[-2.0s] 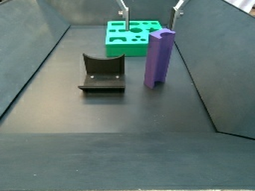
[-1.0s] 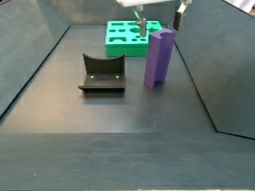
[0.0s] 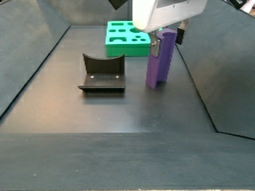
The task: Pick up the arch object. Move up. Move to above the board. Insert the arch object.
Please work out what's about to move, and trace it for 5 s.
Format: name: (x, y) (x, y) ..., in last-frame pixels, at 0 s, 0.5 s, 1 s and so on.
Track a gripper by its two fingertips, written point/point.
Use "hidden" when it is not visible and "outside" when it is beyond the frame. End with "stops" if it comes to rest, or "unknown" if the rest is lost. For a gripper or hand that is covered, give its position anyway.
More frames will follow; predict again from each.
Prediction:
purple arch block: (161, 58) (164, 57) (167, 56) (166, 53) (168, 40) (162, 25) (151, 3) (147, 1) hidden hidden (126, 3)
gripper: (156, 54)/(177, 44) (162, 50)/(171, 45) (164, 50)/(173, 45) (162, 48)/(170, 44) (165, 31)/(174, 28) (158, 17)/(169, 14) outside outside outside outside outside

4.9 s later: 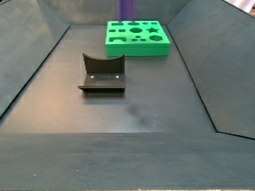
purple arch block: (127, 2) (121, 6) (116, 8) (119, 15) (119, 17) (116, 17) (116, 18) (116, 18) (119, 19) (118, 24) (117, 29)
gripper: outside outside outside (113, 3)/(124, 3) (114, 5)/(125, 6) (110, 6)/(121, 6) (109, 7)/(121, 7) (110, 7)/(121, 7) (113, 7)/(124, 7) (113, 14)/(124, 14) (111, 21)/(122, 23)

